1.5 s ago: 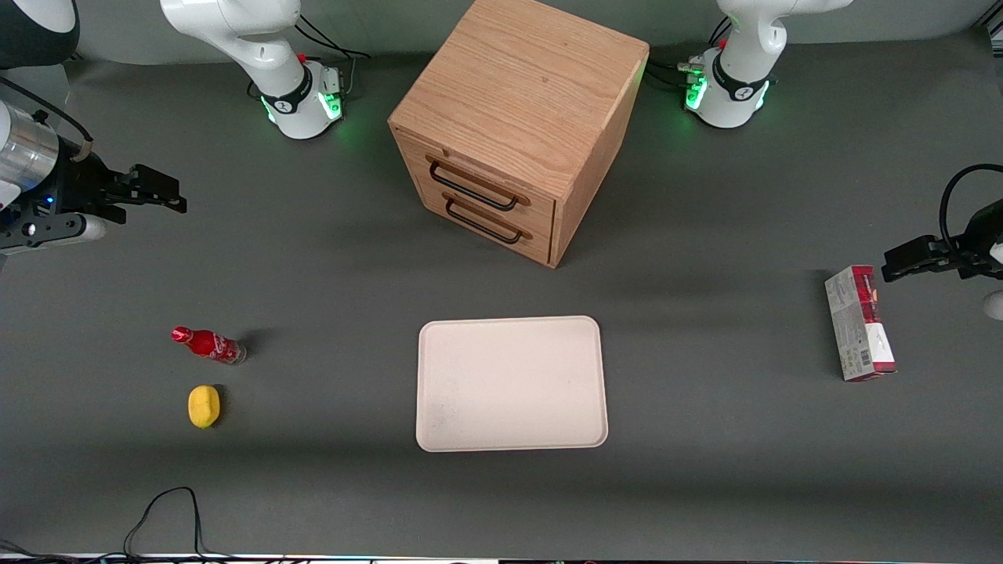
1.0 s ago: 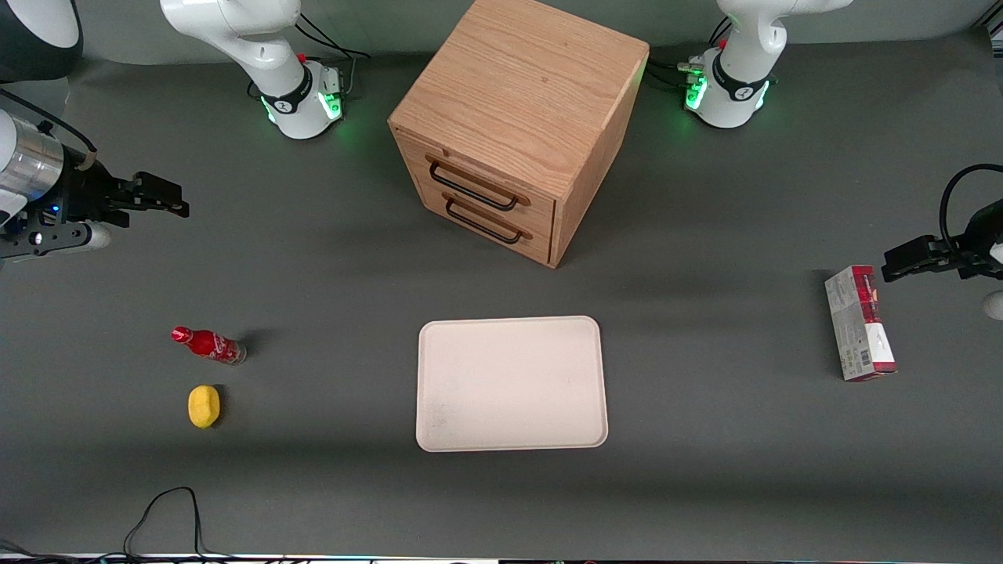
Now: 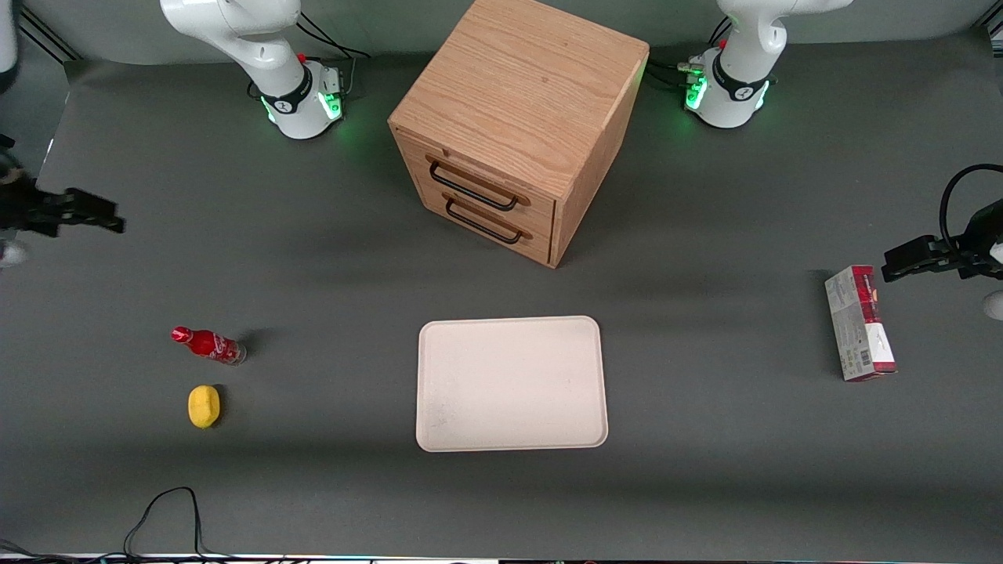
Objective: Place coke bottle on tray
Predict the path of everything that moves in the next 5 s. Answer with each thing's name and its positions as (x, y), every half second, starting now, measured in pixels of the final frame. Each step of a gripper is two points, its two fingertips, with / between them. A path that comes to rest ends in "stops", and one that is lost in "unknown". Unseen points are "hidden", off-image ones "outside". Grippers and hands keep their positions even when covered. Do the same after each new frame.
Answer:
red coke bottle: (212, 346) (212, 346) (212, 346) (212, 346) (212, 346) (212, 346) (212, 346) (212, 346) (191, 332) (169, 316) (247, 342)
gripper: (61, 232)/(121, 228) (36, 267)/(98, 263) (75, 296)/(132, 291) (131, 325)/(179, 320) (155, 331)/(201, 327) (162, 335)/(207, 331) (176, 335)/(202, 333) (183, 335)/(197, 334) (146, 329)/(163, 327) (115, 299)/(134, 299) (299, 315)/(317, 318)

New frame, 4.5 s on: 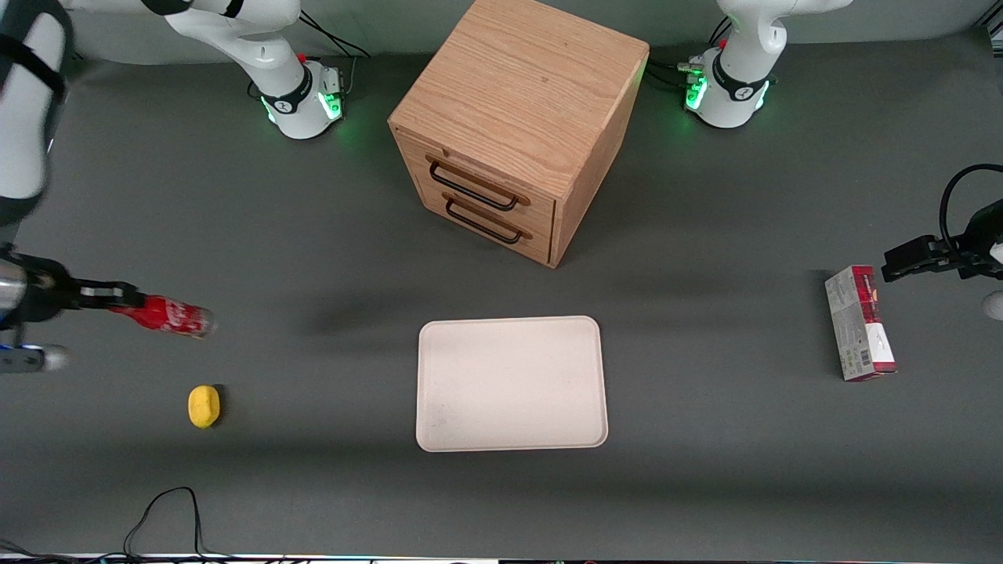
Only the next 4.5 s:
red coke bottle: (168, 315) (254, 344) (340, 373) (425, 401) (430, 412) stops
gripper: (123, 301)/(142, 301) (310, 316)/(328, 319) (370, 340)/(387, 344) (406, 378)/(421, 384) (413, 391)/(427, 397) (407, 392)/(430, 402) (382, 376)/(427, 394) (263, 338)/(315, 345) (186, 262)/(240, 261) (159, 235)/(213, 228)

